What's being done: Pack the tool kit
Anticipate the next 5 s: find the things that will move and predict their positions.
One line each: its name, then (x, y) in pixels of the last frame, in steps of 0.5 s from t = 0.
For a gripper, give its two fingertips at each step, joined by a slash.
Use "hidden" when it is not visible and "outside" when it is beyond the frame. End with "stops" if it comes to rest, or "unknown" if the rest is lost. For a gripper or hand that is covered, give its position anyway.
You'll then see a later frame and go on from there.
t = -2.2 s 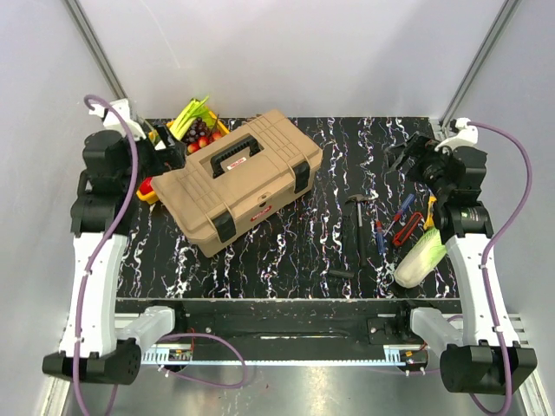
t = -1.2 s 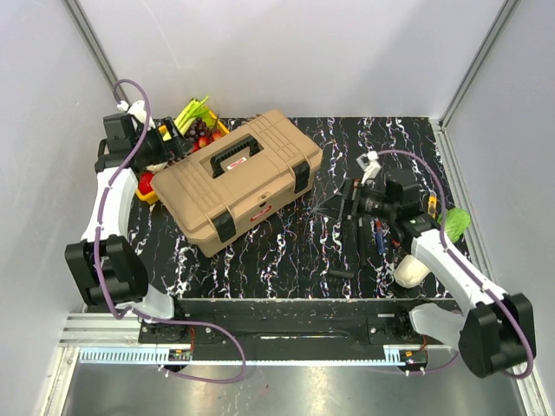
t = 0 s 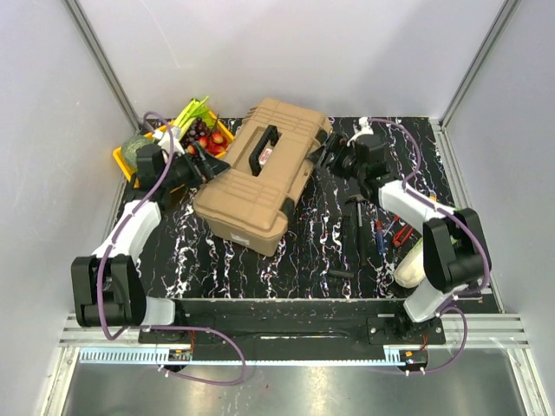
tan toolbox: (262, 176) (269, 173) (269, 173) (269, 173) (266, 167) (264, 159) (263, 155) stops
robot's left gripper: (213, 174)/(230, 166) (195, 146)/(219, 136) (167, 156)/(192, 144) (212, 196)/(235, 190) (213, 185)/(236, 179) (210, 179)/(236, 174) (208, 173)/(234, 168) (209, 175)/(235, 168) (205, 138)/(233, 132) (213, 133)/(239, 127) (211, 133)/(236, 126)
robot's right gripper: (307, 157)/(326, 165) (341, 140)/(360, 153) (346, 183)/(360, 200) (317, 185)/(325, 200) (294, 172)/(305, 185) (309, 170)/(321, 188) (319, 179)/(317, 200) (302, 169)/(297, 190) (334, 136)/(329, 155) (327, 118)/(324, 137) (319, 118)/(314, 136)

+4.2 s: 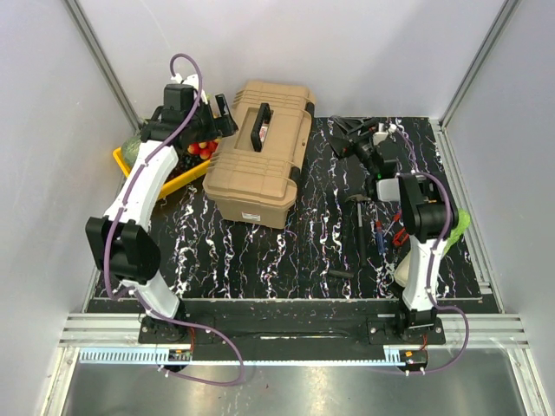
robot's left gripper: (209, 134)/(236, 128) (212, 131)/(238, 124) (214, 132)/(238, 124) (226, 134)/(247, 125) (226, 134)/(246, 124) (225, 134)/(246, 125) (224, 136)/(245, 126) stops
robot's right gripper: (332, 118)/(327, 135) (325, 116)/(321, 134) (315, 118)/(309, 136) (316, 114)/(306, 130) (313, 117)/(307, 129) (313, 123)/(311, 128) (315, 120)/(314, 126) (312, 110)/(314, 126) (301, 111)/(309, 126) (302, 109)/(309, 125) (318, 127)/(319, 149)

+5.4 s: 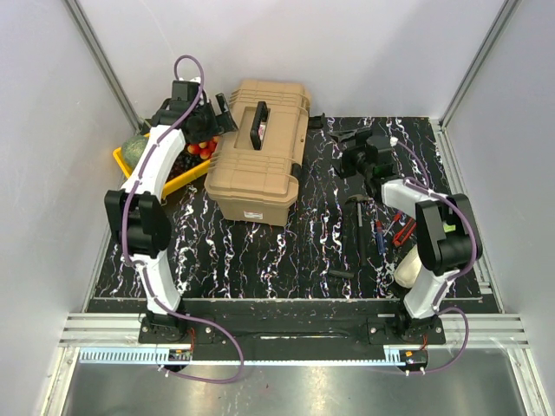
robot's left gripper: (210, 138)/(235, 129) (202, 175)/(227, 166) (207, 180)/(230, 170) (207, 179)/(230, 169) (206, 178)/(229, 168) (205, 177)/(229, 168) (206, 177)/(230, 168) (206, 177)/(231, 168) (205, 177)/(230, 168) (206, 145)/(235, 142) (240, 132)/(265, 135)
robot's right gripper: (329, 135)/(331, 158) (305, 178)/(312, 200) (303, 174)/(301, 194) (301, 167)/(292, 187) (299, 167)/(291, 185) (299, 166)/(295, 184) (297, 165)/(297, 182) (290, 171)/(295, 192) (288, 177)/(297, 199) (317, 182)/(333, 201) (319, 188)/(342, 201)

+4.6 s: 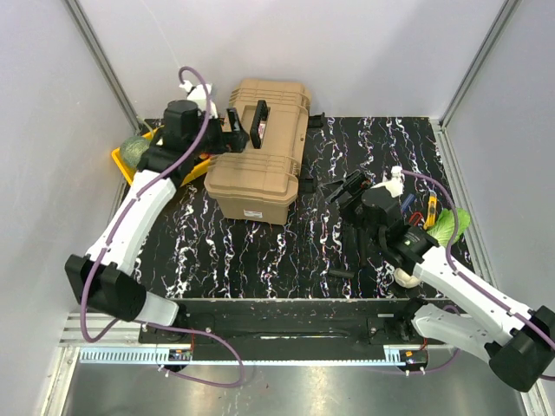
tan toolbox: (258, 152) (258, 152) (257, 151) (255, 147) (253, 143) (249, 138) (241, 136) stops
robot's left gripper: (218, 136)/(247, 136) (249, 134)/(266, 136) (253, 132)/(258, 133) (249, 128)/(254, 127) (227, 117)/(231, 114) (206, 113)/(209, 109) (184, 118)/(187, 114) (177, 123)/(181, 117) (165, 132)/(174, 119) (122, 126)/(145, 104) (146, 93)/(178, 88)
robot's right gripper: (322, 186)/(339, 203) (318, 188)/(341, 201) (322, 190)/(346, 203) (319, 179)/(344, 191) (296, 171)/(323, 173) (292, 171)/(316, 170) (294, 170)/(315, 172) (297, 169)/(314, 175) (324, 179)/(340, 185) (311, 117)/(341, 125) (267, 128)/(293, 128)

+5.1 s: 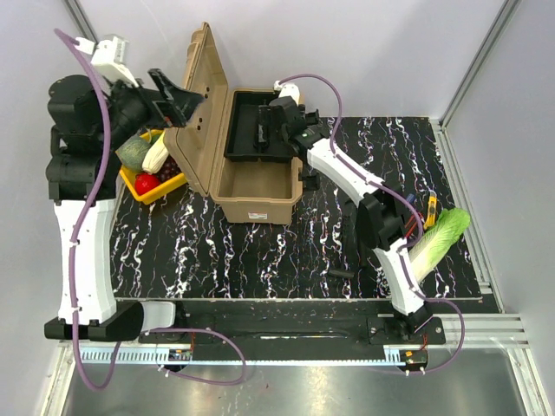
black tool tray: (261, 126) (261, 126) (261, 125) (263, 124) (270, 99) (368, 93) (407, 133) (400, 142) (390, 147) (385, 153) (385, 153)
robot's left gripper: (170, 94)/(201, 94) (208, 112)/(236, 117) (204, 114)/(234, 117) (197, 111)/(228, 113) (196, 111)/(227, 112) (196, 111)/(228, 112) (203, 112)/(233, 112) stops
robot's right gripper: (264, 131)/(288, 130) (252, 129)/(275, 128) (260, 134)/(264, 134) (259, 132)/(267, 131) (265, 109)/(273, 109) (355, 96)/(364, 98) (403, 142)/(411, 145) (386, 150)/(393, 153) (381, 151)/(387, 154) (374, 154)/(393, 162) (377, 168)/(397, 177)

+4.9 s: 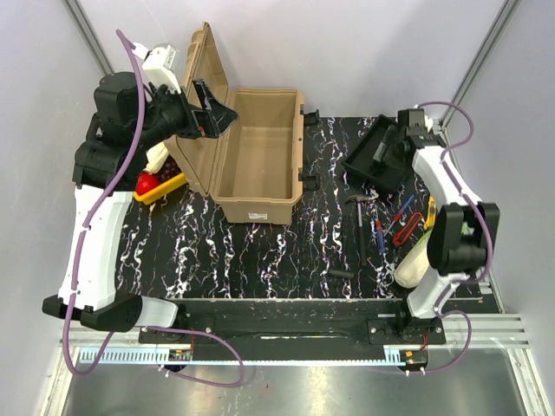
claw hammer with black handle: (361, 228) (361, 228) (359, 227) (356, 225) (342, 214) (329, 185) (333, 142) (281, 143) (268, 160) (271, 171) (271, 171)
robot's right gripper: (379, 161)/(399, 170) (350, 232)/(370, 237) (355, 244)/(369, 247) (358, 243)/(358, 243) (344, 228)/(344, 228) (325, 208)/(325, 208) (333, 167)/(333, 167) (271, 150)/(271, 150) (274, 168)/(274, 168) (277, 169)/(277, 169) (275, 138)/(287, 138)

